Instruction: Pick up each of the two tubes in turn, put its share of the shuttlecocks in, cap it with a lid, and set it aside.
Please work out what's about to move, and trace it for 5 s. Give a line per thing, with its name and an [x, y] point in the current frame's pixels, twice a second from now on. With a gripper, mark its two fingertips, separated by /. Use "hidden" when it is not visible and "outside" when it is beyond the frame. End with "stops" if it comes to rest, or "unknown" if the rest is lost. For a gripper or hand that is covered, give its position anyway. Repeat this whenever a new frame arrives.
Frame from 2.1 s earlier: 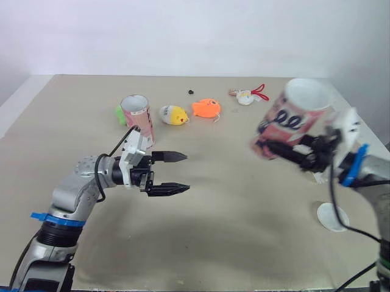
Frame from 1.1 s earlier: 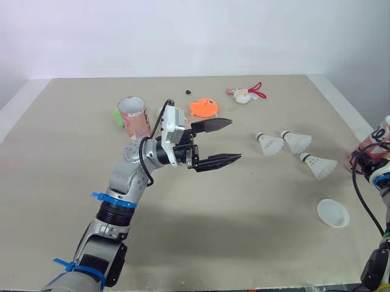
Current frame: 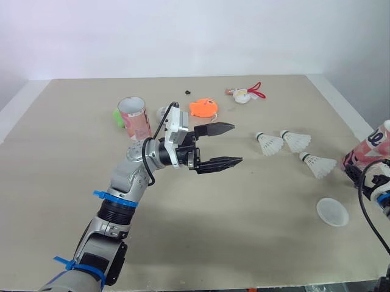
pink patterned capped tube: [374, 148] [367, 142] [370, 148] [371, 150] [371, 150] [372, 150] [373, 151] [374, 151] [373, 150] [369, 147] [364, 144]
pink patterned tube with barcode: [135, 124] [129, 125] [134, 123] [135, 122] [136, 122] [136, 121] [137, 119] [148, 131] [165, 155] [166, 164] [167, 172]
white shuttlecock: [269, 144] [262, 142] [267, 144] [268, 144] [268, 144] [268, 144] [269, 144] [269, 144] [269, 143] [265, 142] [261, 140]
white shuttlecock: [318, 166] [311, 161] [315, 164] [316, 165] [316, 165] [317, 165] [317, 165] [318, 166] [318, 165] [313, 162] [309, 160]
white shuttlecock: [296, 141] [288, 138] [293, 140] [294, 141] [294, 141] [295, 141] [296, 141] [296, 141] [295, 140] [291, 139] [287, 137]
round white plastic lid: [333, 213] [326, 207] hidden hidden hidden hidden hidden hidden [332, 214] hidden hidden
left gripper: [235, 127]/[243, 159] [207, 148]/[217, 175] [139, 159]/[159, 172] [125, 152]/[146, 160] [126, 141]/[148, 148] [131, 133]/[152, 140] [132, 130]/[154, 135] [140, 139]/[156, 150] [152, 160]/[162, 179] [151, 167]/[160, 186] [150, 174]/[158, 193]
right gripper: [356, 158]/[344, 166] [353, 158]/[330, 161] [229, 148]/[217, 166] [215, 145]/[201, 163] [222, 144]/[206, 161] [229, 146]/[211, 162] [230, 147]/[213, 163] [243, 149]/[225, 165] [262, 151]/[243, 165] [260, 148]/[243, 158] [259, 145]/[243, 151]

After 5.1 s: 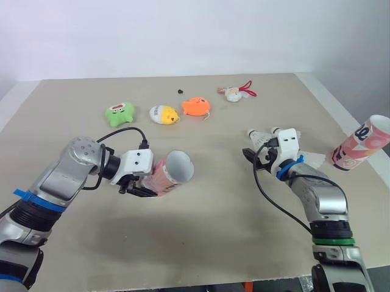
pink patterned capped tube: [363, 143] [365, 143] [366, 143] [367, 144] [367, 144] [373, 149] [372, 148] [372, 148] [371, 148] [371, 147] [375, 149]
pink patterned tube with barcode: [168, 174] [168, 174] [169, 174] [169, 175] [170, 174] [172, 178] [173, 177] stops
white shuttlecock: [260, 140] [242, 147] [223, 153] [204, 160] [178, 170] [180, 173] [181, 173] stops
white shuttlecock: [308, 159] hidden hidden hidden hidden [318, 165] [318, 165] [317, 164] [308, 157] [292, 142] [229, 155]
white shuttlecock: [286, 137] [287, 137] [288, 137] [289, 137] hidden [296, 141] [296, 141] [296, 141] [296, 141] [296, 141] hidden
round white plastic lid: hidden hidden hidden [326, 206] [326, 206] [332, 211] [332, 210] [332, 209] [332, 209] [332, 208] [335, 211]
left gripper: [150, 175]/[158, 195] [151, 175]/[159, 195] [152, 176]/[159, 195] [152, 176]/[160, 196] [152, 176]/[160, 196] [155, 179]/[163, 199] [156, 178]/[164, 198] stops
right gripper: [259, 145]/[243, 150] [240, 152]/[228, 157] [222, 159]/[214, 165] [203, 166]/[200, 172] [185, 153]/[189, 184] [283, 153]/[271, 169] [307, 164]/[291, 174] [325, 171]/[306, 176] [312, 162]/[298, 165] [293, 152]/[289, 155] [235, 163]/[233, 168]

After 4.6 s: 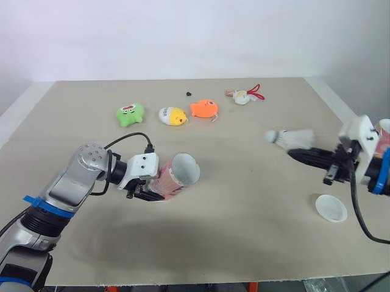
pink patterned capped tube: [370, 147] [376, 149] [377, 150] hidden [376, 150] stops
white shuttlecock: [288, 139] [214, 159] [191, 168] [186, 173] [185, 173] [186, 173] [185, 173] [185, 173] [186, 173] [186, 173] hidden
white shuttlecock: [296, 141] hidden hidden hidden [299, 142] [300, 142] [292, 143] [257, 149] [223, 155] [194, 161] [192, 165]
round white plastic lid: [331, 208] [336, 212] stops
right gripper: [289, 150]/[287, 153] [221, 166]/[219, 172] [205, 158]/[208, 181] [231, 141]/[231, 174] [303, 147]/[281, 160] [298, 144]/[282, 150] [283, 143]/[279, 145] [252, 152]/[249, 156] [222, 162]/[218, 167] [196, 170]/[194, 175] [192, 168]/[190, 173]

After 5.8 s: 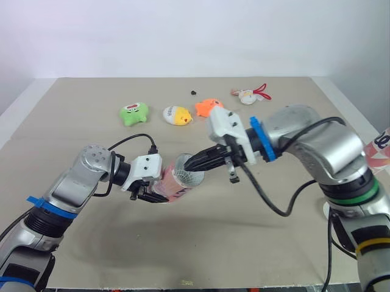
pink patterned capped tube: [378, 151] [378, 151] [380, 152] hidden [388, 160] [387, 160] hidden [389, 164] [389, 163] [387, 160] [385, 157]
pink patterned tube with barcode: [177, 178] [176, 178] [175, 177] [178, 177] [179, 177] [178, 177] [180, 176] [190, 177] [197, 181] [198, 184] [199, 188]
white shuttlecock: [187, 171] [185, 170] [184, 169] [186, 170] [187, 170] [186, 169] [188, 169] [195, 169] [200, 172] [200, 176] [201, 179]
round white plastic lid: [339, 213] hidden hidden [345, 218] hidden hidden [348, 220] [350, 223] [350, 223] [348, 221] [346, 218]
left gripper: [161, 181]/[169, 201] [161, 180]/[169, 200] [161, 180]/[169, 200] [164, 180]/[172, 200] [165, 179]/[173, 200] [165, 179]/[173, 199] [166, 178]/[174, 199] [179, 179]/[187, 201] [189, 182]/[196, 205] [193, 186]/[199, 209] [196, 189]/[202, 213]
right gripper: [184, 165]/[185, 169] [176, 167]/[178, 171] [173, 166]/[175, 171] [195, 156]/[197, 160] [188, 167]/[190, 172] [173, 178]/[175, 182] [185, 165]/[187, 169] [224, 140]/[224, 143] [267, 143]/[264, 148] [308, 168]/[298, 175] [349, 192]/[332, 202]

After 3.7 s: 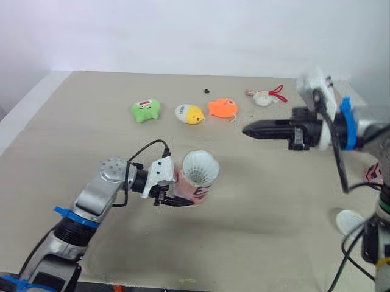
pink patterned capped tube: [389, 164] [388, 162] [386, 159] [384, 156] [382, 157] [381, 157] [381, 157] hidden [379, 155] stops
pink patterned tube with barcode: [196, 178] [197, 182] [199, 186] [200, 190] [200, 190] [200, 189] stops
white shuttlecock: [199, 170] [200, 173] [200, 177] [201, 181] [201, 180] [201, 179] [201, 179] [201, 178] hidden [202, 175] [201, 175]
round white plastic lid: [352, 224] [349, 222] [347, 220] [345, 217] [343, 216] [333, 210] [295, 183] [232, 180] [205, 173] [205, 161] [206, 157]
left gripper: [187, 180]/[194, 203] [191, 184]/[197, 207] [194, 187]/[200, 211] [197, 190]/[203, 215] [197, 190]/[202, 214] [197, 189]/[202, 213] [197, 188]/[202, 212] stops
right gripper: [243, 128]/[243, 132] [283, 153]/[277, 159] [324, 177]/[312, 186] [365, 202]/[346, 212] [350, 207]/[343, 211] [336, 201]/[334, 203] [295, 172]/[293, 175] [226, 165]/[227, 171] [194, 161]/[195, 167] [195, 147]/[196, 152] [196, 142]/[197, 147]

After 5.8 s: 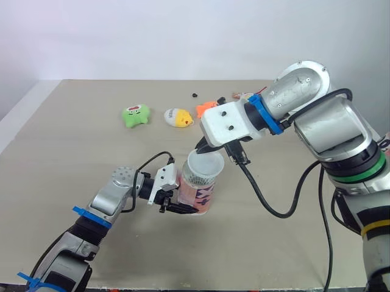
pink patterned capped tube: [378, 155] [378, 155] [378, 155] [376, 153] [376, 153] [375, 155] hidden hidden [375, 153] [372, 152] [369, 151]
round white plastic lid: [205, 162] [203, 165] [199, 170] [200, 172] [200, 172] [201, 171] [200, 170] [200, 170] [199, 170] [196, 169] [193, 168]
right gripper: [195, 148]/[197, 153] [190, 151]/[192, 155] [185, 155]/[186, 159] [188, 158]/[190, 163] [189, 158]/[192, 162] [184, 135]/[203, 166] [191, 133]/[203, 159] [195, 155]/[198, 160] [183, 170]/[186, 175] stops

